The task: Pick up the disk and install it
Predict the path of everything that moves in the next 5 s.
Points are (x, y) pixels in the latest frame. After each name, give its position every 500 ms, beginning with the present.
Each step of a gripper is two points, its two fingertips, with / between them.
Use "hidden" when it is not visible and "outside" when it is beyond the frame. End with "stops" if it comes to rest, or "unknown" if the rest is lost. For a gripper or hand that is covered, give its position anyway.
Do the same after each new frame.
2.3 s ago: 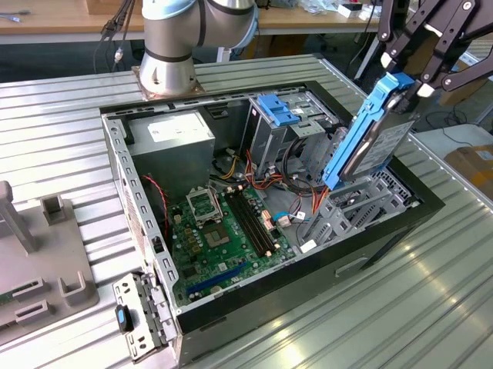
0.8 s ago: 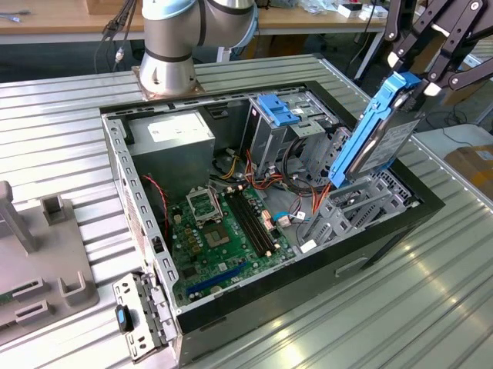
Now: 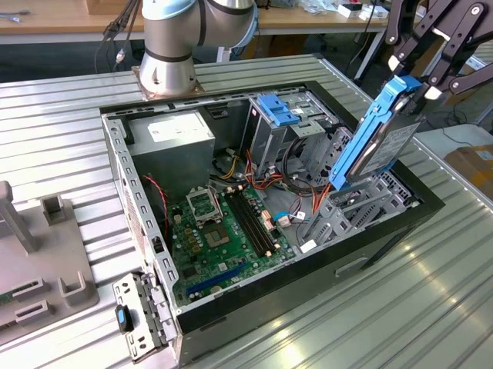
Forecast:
hard disk in blue caddy: (382, 132) (382, 132) (382, 133) (381, 133) (381, 133) (381, 133) (380, 134) (381, 135) (386, 138) (387, 141) (387, 144)
gripper: (390, 94)/(408, 109) (390, 94)/(408, 110) (390, 94)/(408, 110) (389, 95)/(407, 111) (389, 95)/(407, 111) (389, 95)/(407, 111) (387, 98)/(405, 113) (387, 100)/(405, 115) (393, 102)/(411, 117) (402, 104)/(420, 119) (402, 105)/(419, 121)

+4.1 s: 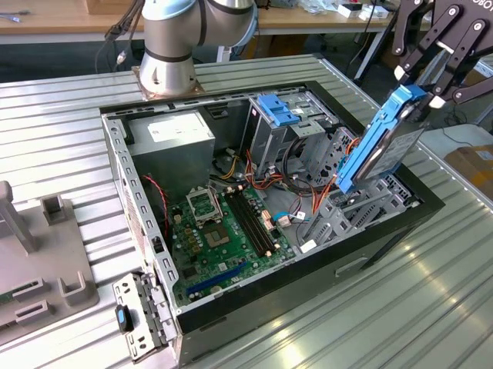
hard disk in blue caddy: (387, 138) (387, 142) (387, 145) (387, 148) (387, 152) (385, 153) (382, 153) (380, 156) (377, 160) (373, 164) (370, 169)
gripper: (395, 101)/(413, 117) (402, 104)/(420, 119) (401, 107)/(418, 122) (398, 113)/(414, 128) (396, 118)/(412, 134) (394, 120)/(409, 135) (390, 120)/(405, 135) (388, 124)/(403, 139) (387, 125)/(401, 139) (384, 128)/(398, 143) (378, 136)/(392, 151)

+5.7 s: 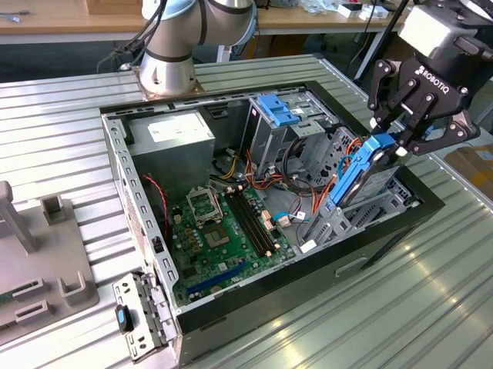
hard disk in blue caddy: (364, 175) (360, 183) (355, 190) (351, 197) (346, 204) (342, 211) stops
gripper: (373, 144)/(387, 158) (368, 152)/(381, 167) (362, 162)/(374, 176) (358, 168)/(370, 182) (358, 168)/(370, 182) (356, 167)/(371, 185) (362, 165)/(377, 183) (366, 163)/(382, 181) (372, 161)/(387, 179) (382, 157)/(398, 174) (377, 159)/(392, 176)

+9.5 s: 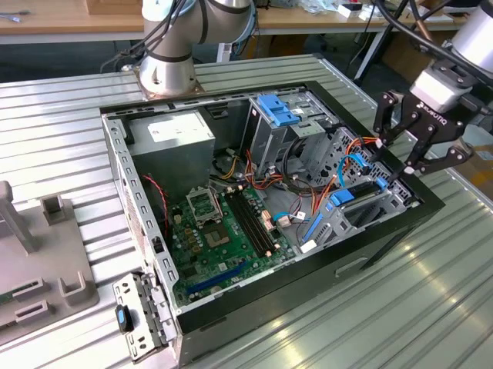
gripper: (379, 158)/(396, 174) (380, 158)/(398, 173) (380, 158)/(398, 173) (381, 158)/(399, 173) (384, 156)/(401, 171) (385, 156)/(403, 171) (386, 156)/(404, 171) stops

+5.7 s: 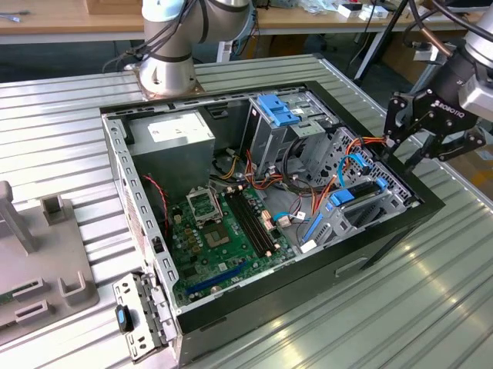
gripper: (387, 154)/(407, 164) (386, 148)/(406, 157) (389, 144)/(409, 153) (391, 143)/(410, 152) (389, 142)/(408, 151) (385, 141)/(404, 149) (383, 140)/(401, 147) (384, 141)/(401, 147) (387, 142)/(397, 146) (387, 143)/(397, 146) (391, 144)/(394, 145)

